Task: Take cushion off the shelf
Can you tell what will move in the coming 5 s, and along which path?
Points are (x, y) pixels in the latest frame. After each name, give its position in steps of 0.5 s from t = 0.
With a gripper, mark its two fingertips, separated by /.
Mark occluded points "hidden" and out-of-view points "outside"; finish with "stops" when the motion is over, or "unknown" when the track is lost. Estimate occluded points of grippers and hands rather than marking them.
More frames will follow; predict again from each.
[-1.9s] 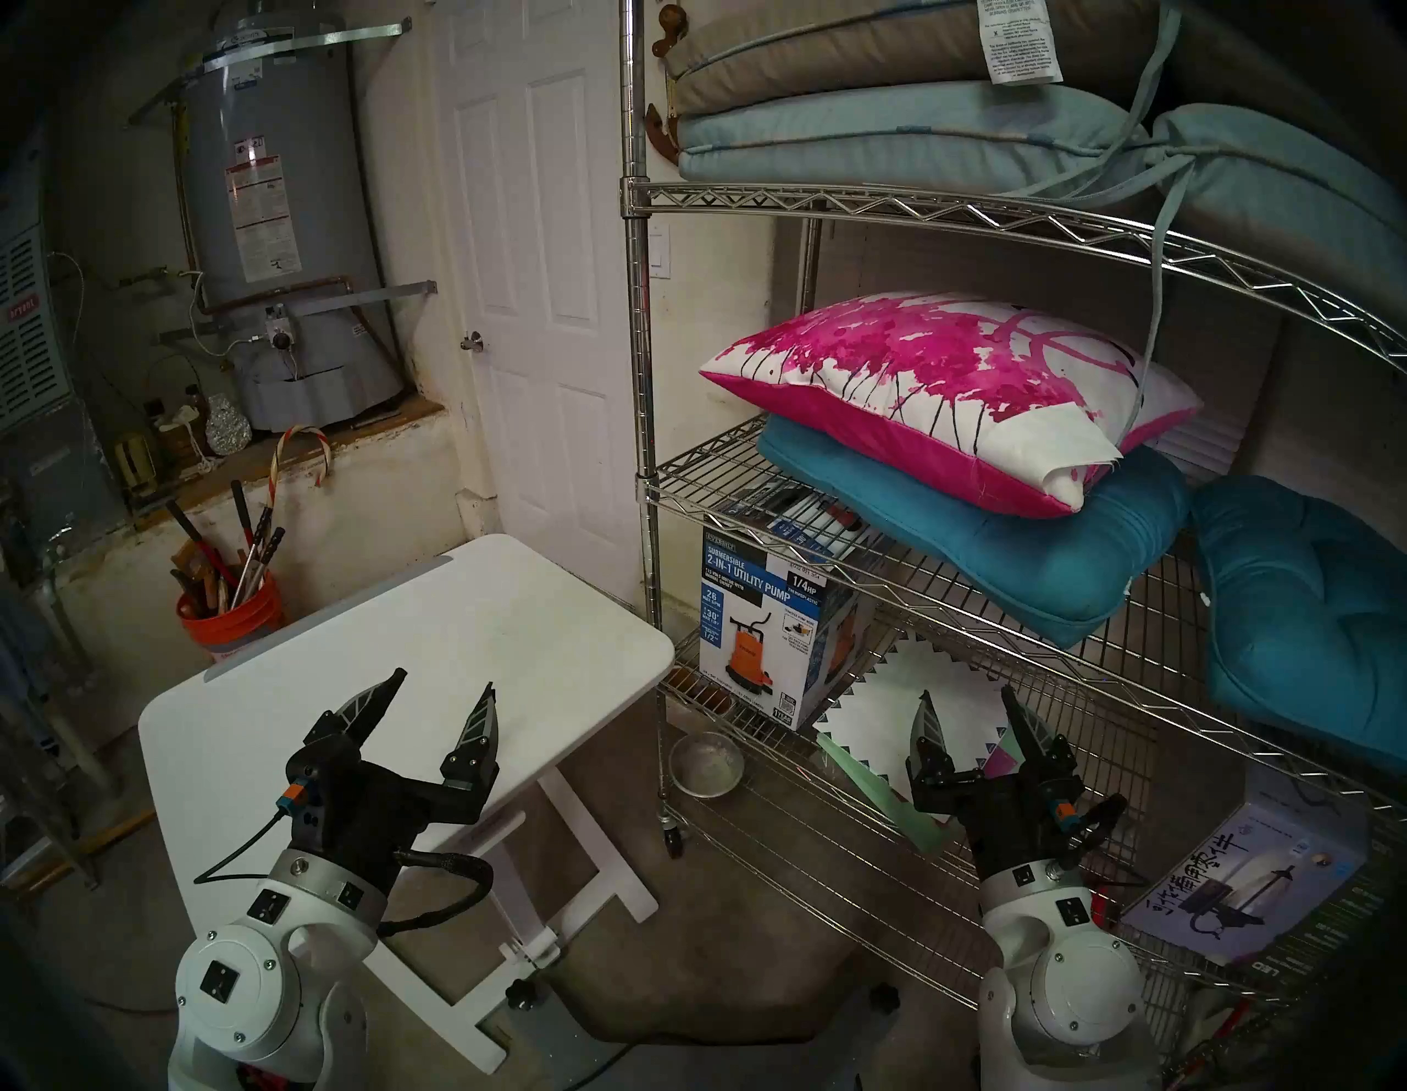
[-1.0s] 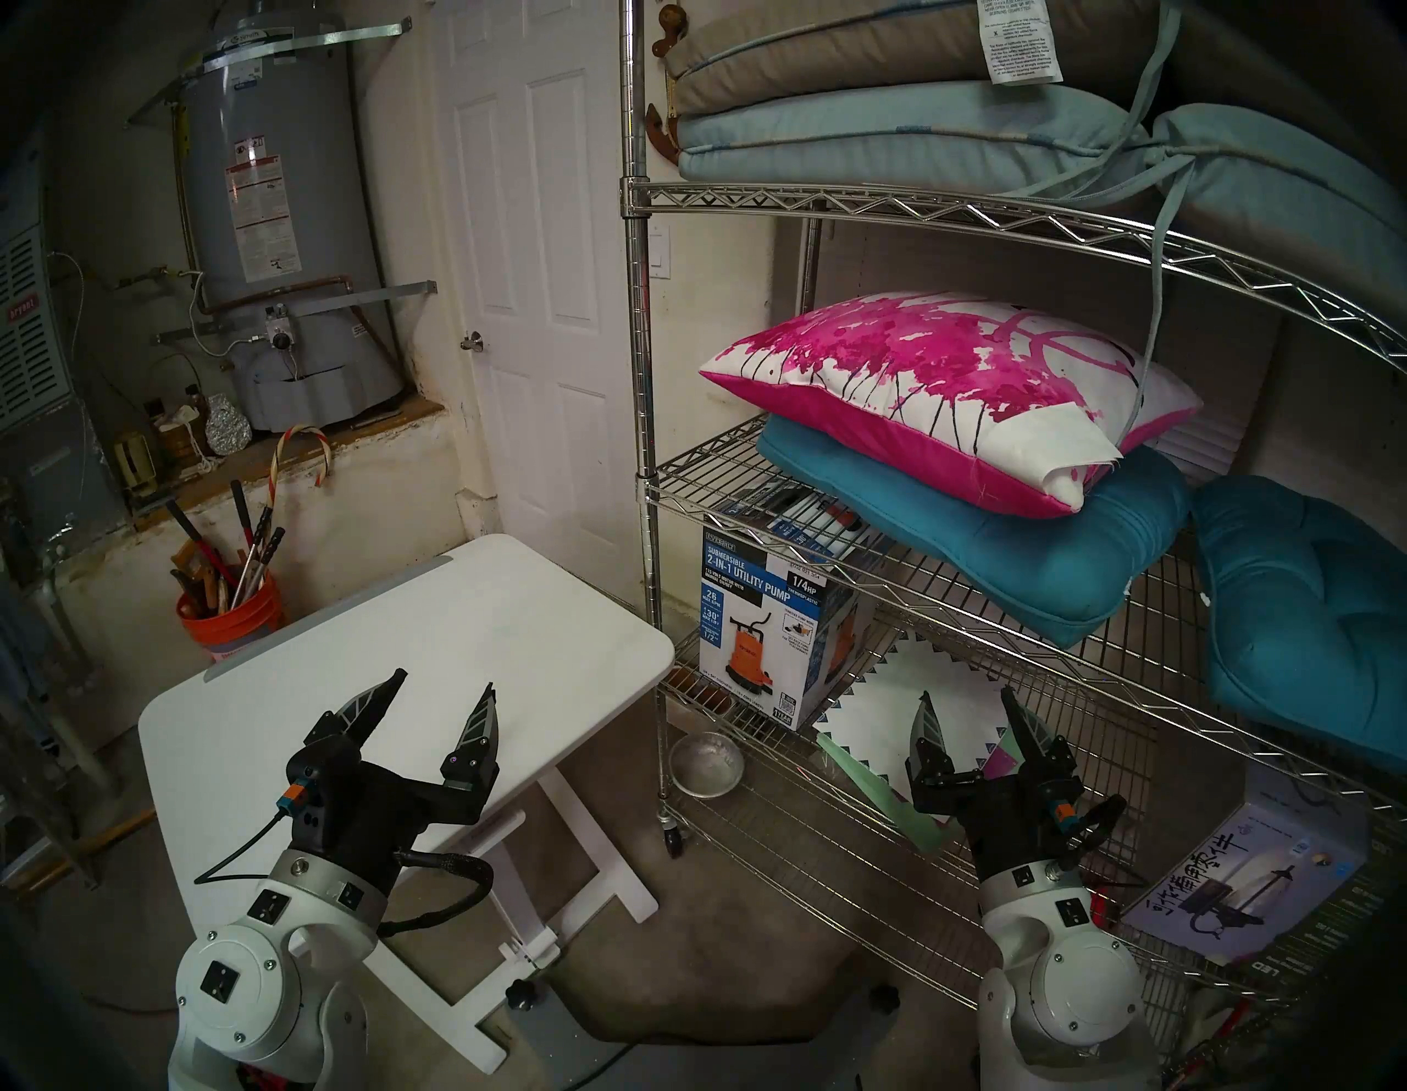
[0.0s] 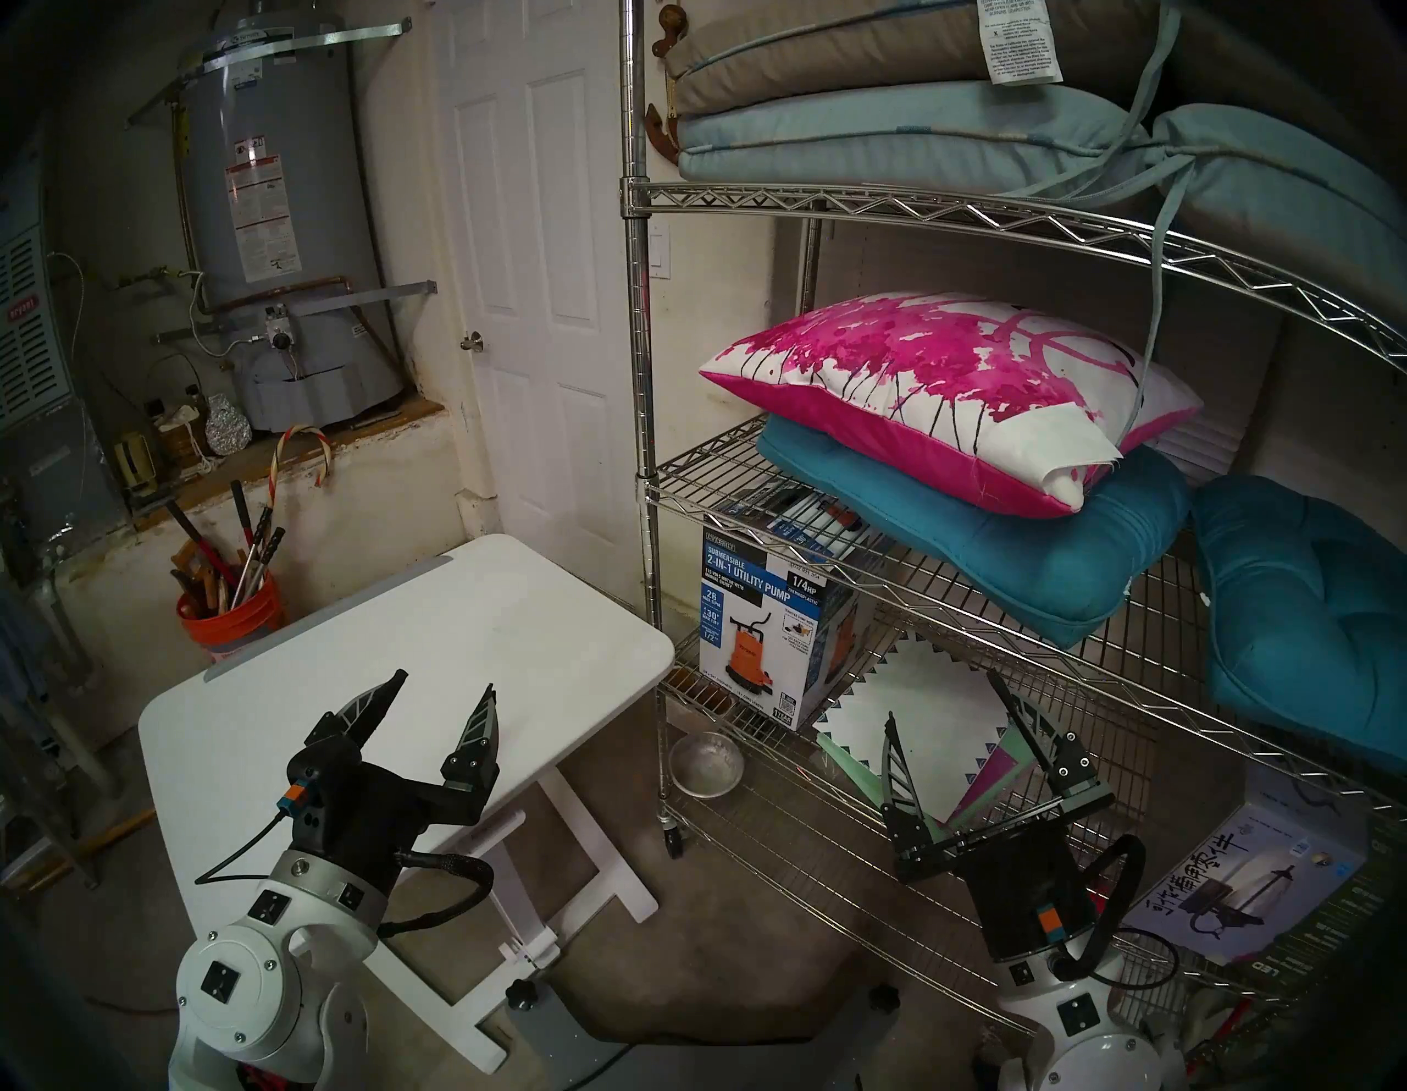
robot's right gripper: (988, 684)/(891, 720) (996, 635)/(896, 681) (1008, 568)/(912, 618) (1021, 521)/(936, 575) (1034, 457)/(953, 516) (1062, 419)/(984, 483) (1053, 433)/(989, 503) (1046, 449)/(995, 516) (1065, 412)/(1014, 480) (1024, 455)/(1021, 458) (1059, 480)/(1056, 483)

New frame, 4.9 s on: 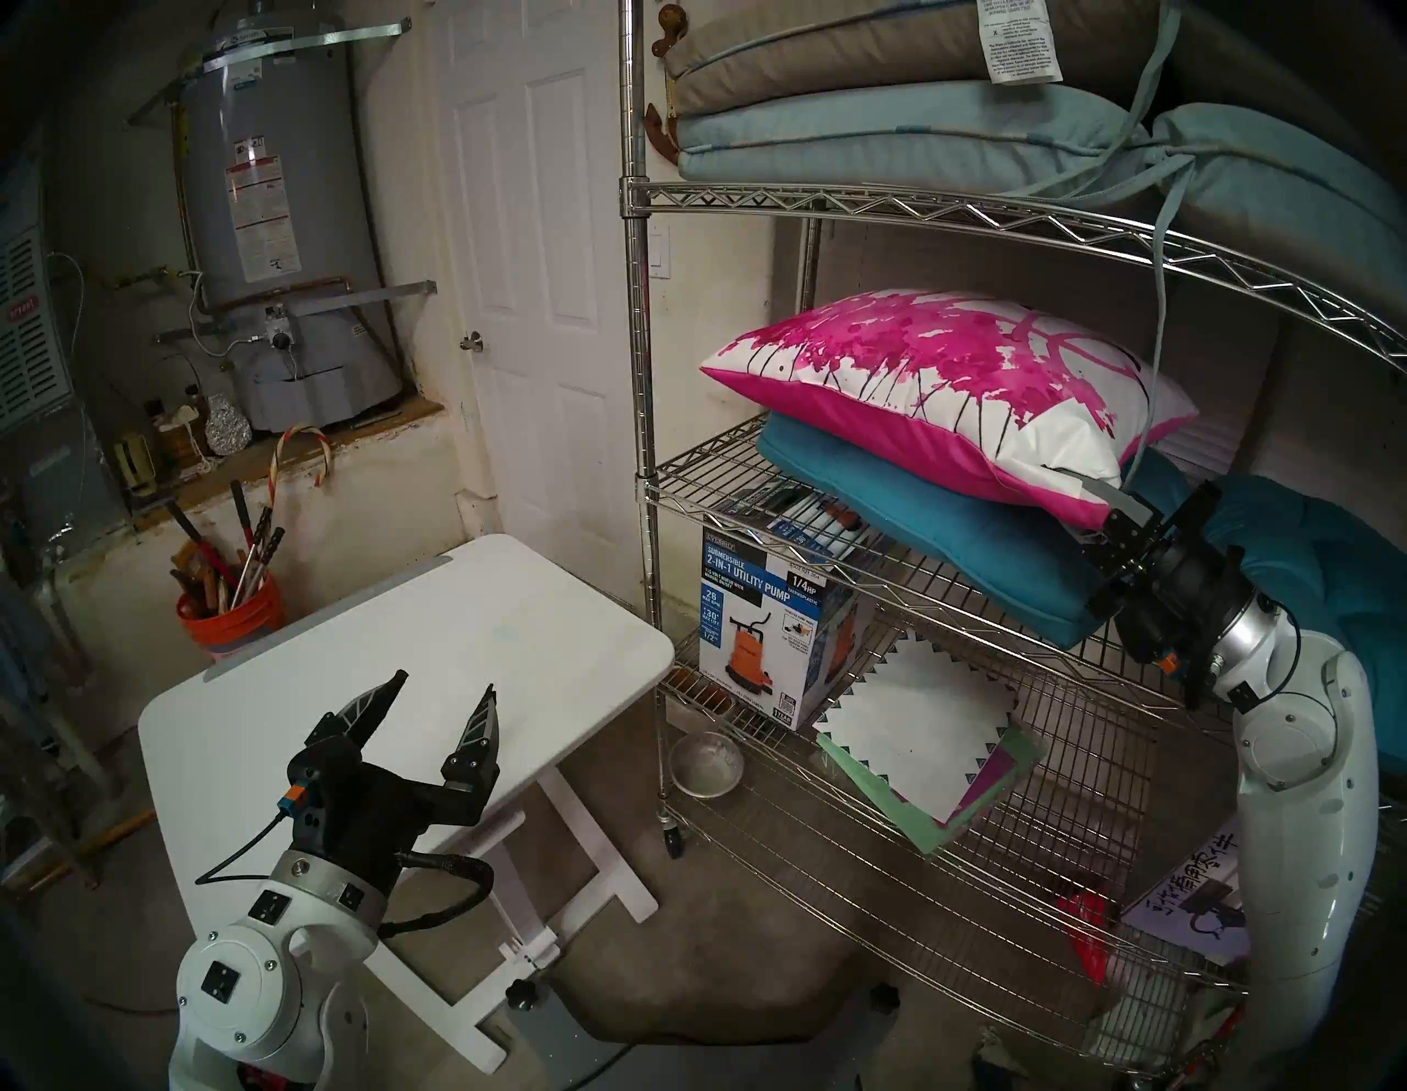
pink and white cushion: (954, 396) (961, 408) (969, 421) (976, 433) stops
robot's left gripper: (405, 678)/(489, 688) (405, 678)/(489, 688) (405, 678)/(489, 688) (405, 678)/(489, 688) (405, 678)/(489, 688) (405, 678)/(489, 688) (405, 678)/(489, 688) (404, 677)/(488, 687) (403, 620)/(493, 643) (434, 567)/(523, 607) (427, 513)/(506, 564)
robot's right gripper: (1050, 472)/(1048, 475) (1090, 508)/(1087, 511) (1095, 528)/(1092, 531) (1065, 543)/(1062, 546) (1086, 504)/(1023, 574) (1129, 512)/(1060, 581) stops

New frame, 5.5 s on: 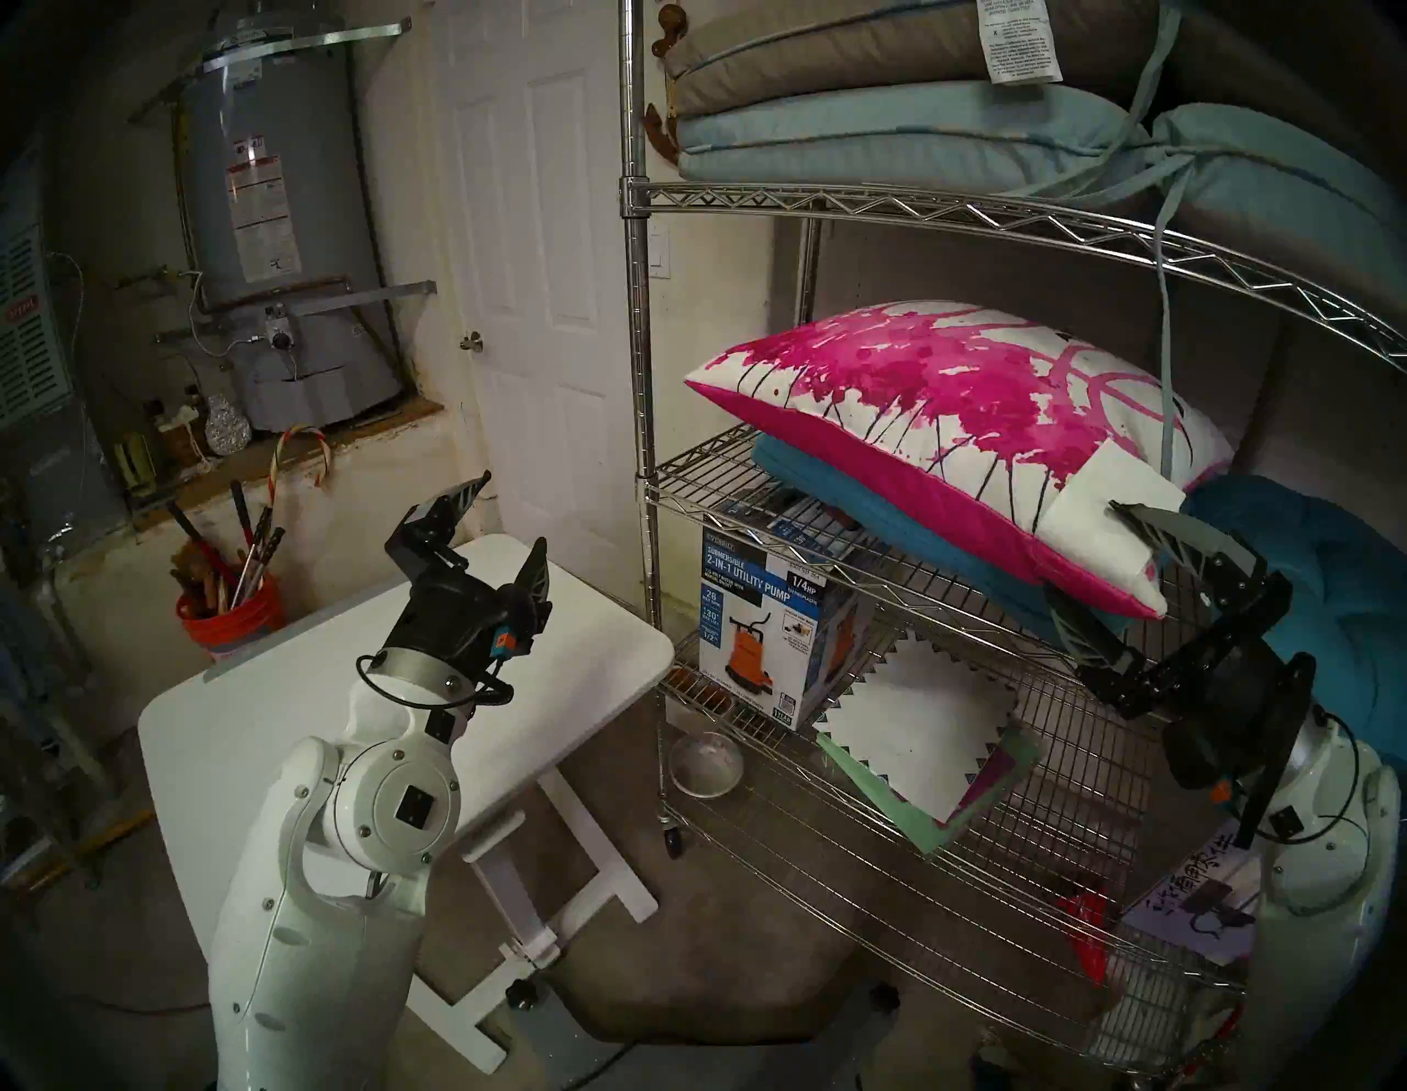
robot's left gripper: (483, 480)/(539, 540) (499, 444)/(550, 506) (517, 438)/(565, 500) (651, 456)/(668, 519) (671, 391)/(681, 458) (667, 364)/(674, 430) (690, 340)/(695, 406) (709, 320)/(715, 386) (734, 316)/(742, 381) (745, 320)/(753, 385) (751, 324)/(760, 389)

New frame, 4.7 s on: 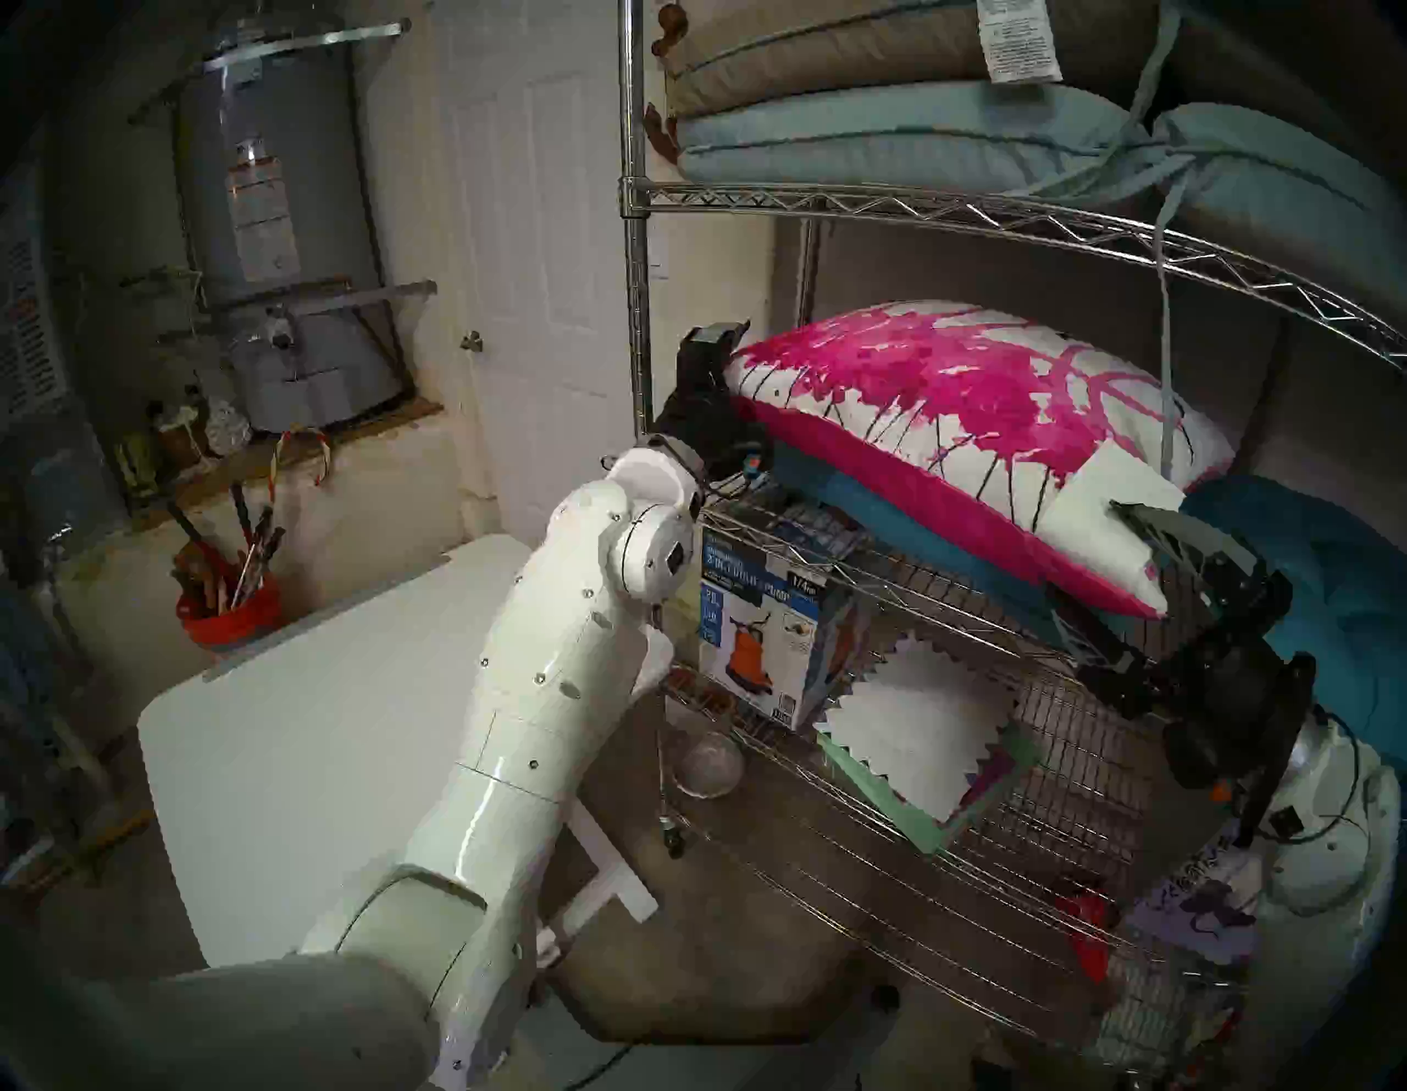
pink and white cushion: (976, 436) (976, 436) (977, 437) (979, 438) (979, 439) (974, 443) (972, 449) (970, 454) (953, 460) (933, 465) (910, 470)
robot's left gripper: (746, 320)/(755, 386) (753, 326)/(762, 391) (754, 328)/(763, 393) (758, 335)/(766, 399) (763, 365)/(765, 373) (752, 383)/(754, 391) (757, 379)/(759, 387) (758, 383)/(760, 392) (740, 381)/(743, 390) (707, 383)/(712, 393) (669, 397)/(674, 407)
robot's right gripper: (1123, 508)/(1050, 579) (1122, 505)/(1049, 576) (1107, 492)/(1036, 564) (1090, 491)/(1026, 561) (1059, 524)/(1050, 533) (1040, 524)/(1031, 533) (1030, 516)/(1021, 526) (1032, 530)/(1023, 540) (1033, 534)/(1023, 544) (1028, 534)/(1018, 544) (1018, 541)/(1008, 551)

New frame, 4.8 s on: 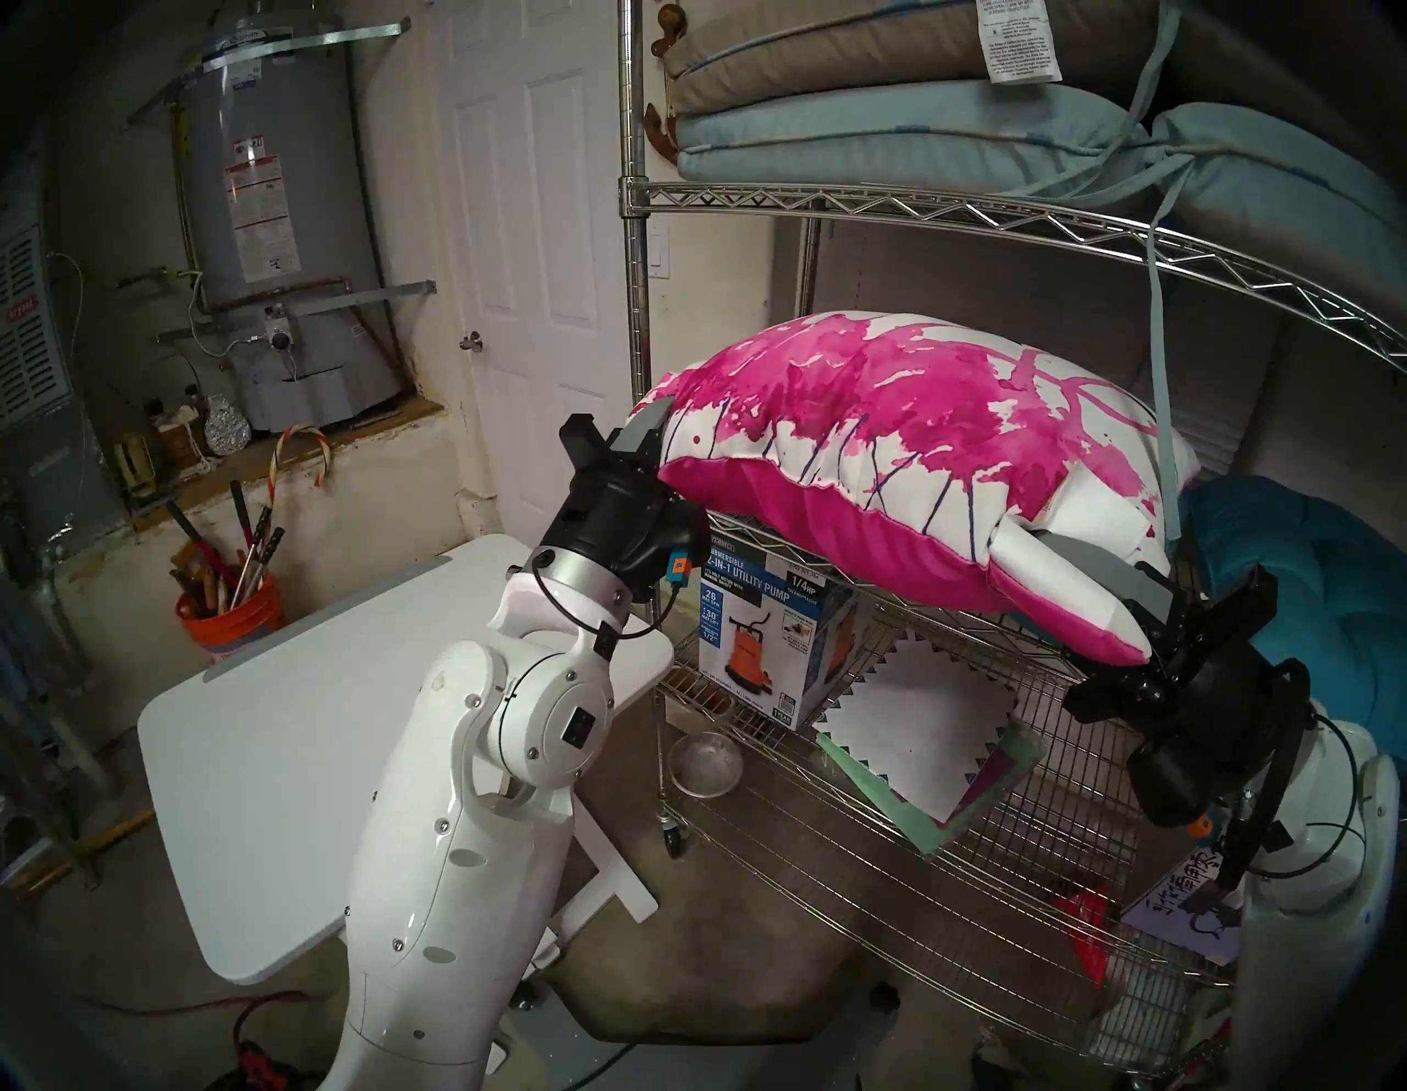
pink and white cushion: (921, 468) (894, 473) (866, 477) (842, 483) (832, 479) (826, 485) (820, 494) (813, 504) (771, 520) (728, 536) (686, 552)
robot's left gripper: (681, 394)/(686, 403) (653, 395)/(658, 405) (622, 394)/(628, 404) (603, 392)/(609, 403) (594, 369)/(601, 380) (604, 381)/(612, 391) (597, 388)/(606, 398) (569, 395)/(578, 405) (523, 408)/(533, 416) (453, 431)/(464, 439) (381, 413)/(394, 420)
robot's right gripper: (1025, 537)/(1014, 547) (1010, 548)/(999, 558) (981, 555)/(970, 565) (954, 566)/(944, 576) (934, 573)/(923, 583) (944, 572)/(932, 583) (947, 583)/(935, 594) (931, 606)/(918, 617) (908, 629)/(895, 640) (885, 645)/(871, 656) (860, 649)/(844, 662)

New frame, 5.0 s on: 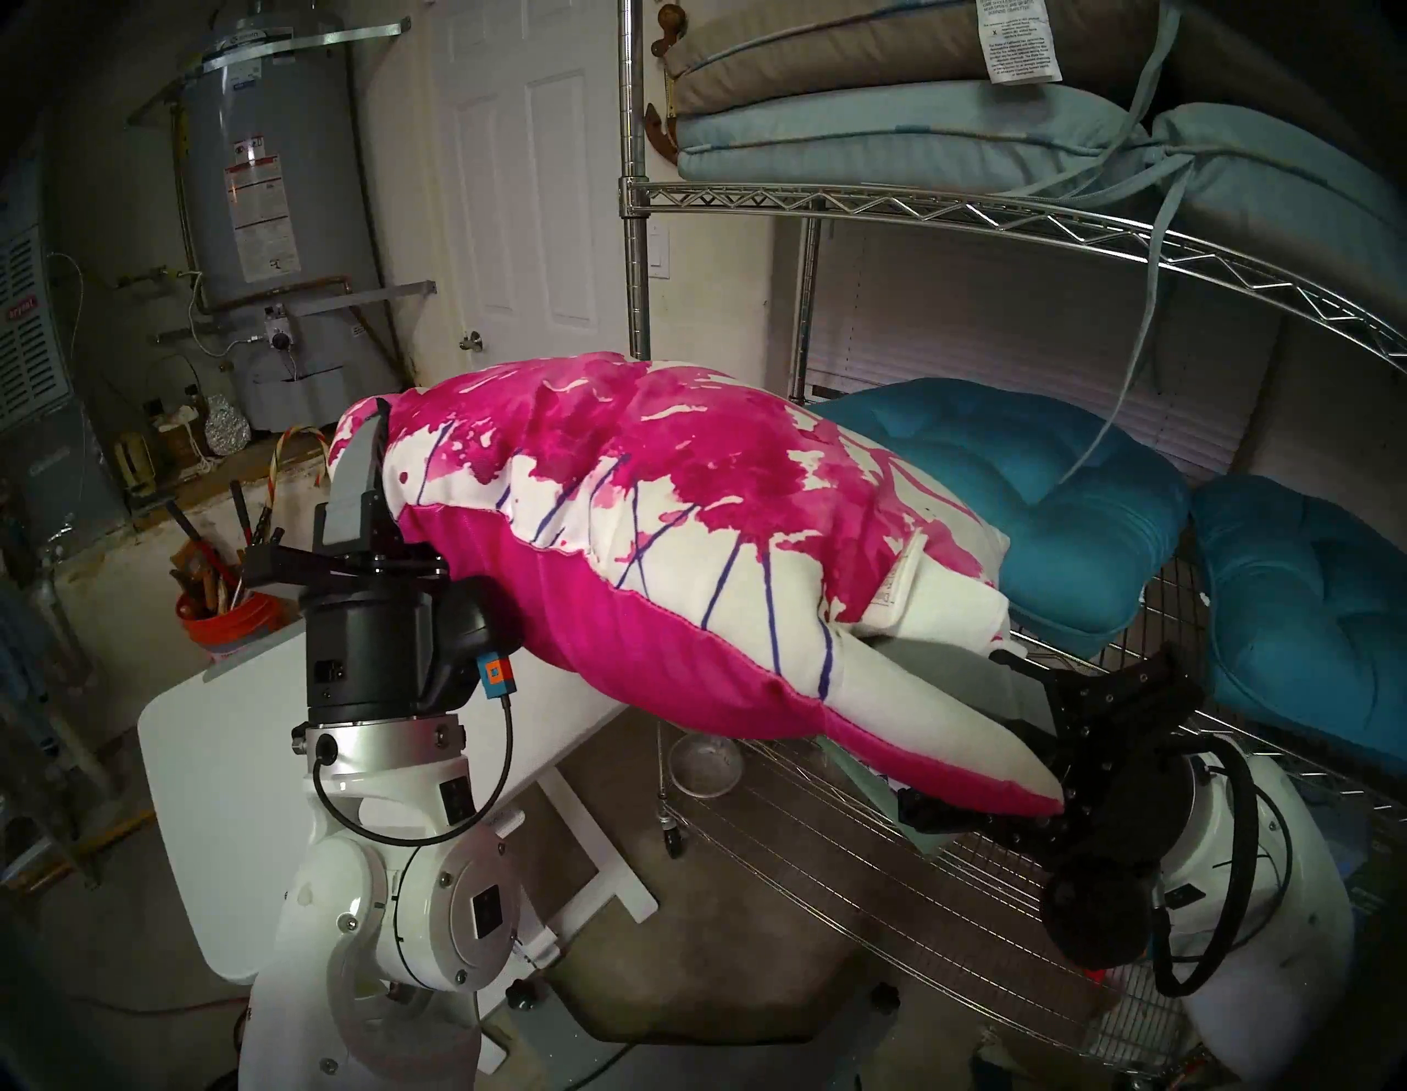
pink and white cushion: (686, 552) (632, 581) (573, 608) (489, 627) (403, 649) (335, 669) (277, 688) (245, 698) (254, 694) (263, 691) (268, 688)
robot's left gripper: (381, 413)/(394, 420) (338, 404)/(352, 409) (260, 406)/(275, 410) (154, 444)/(166, 446) (94, 493)/(98, 495) outside stops
robot's right gripper: (860, 649)/(844, 662) (801, 686)/(784, 700) (694, 772)/(681, 783) (590, 794)/(585, 802) (490, 792)/(491, 798) (357, 826)/(364, 830) (290, 867)/(300, 870) (211, 883)/(273, 892) (188, 906)/(249, 926) (261, 966)/(332, 974) (330, 942)/(397, 954)

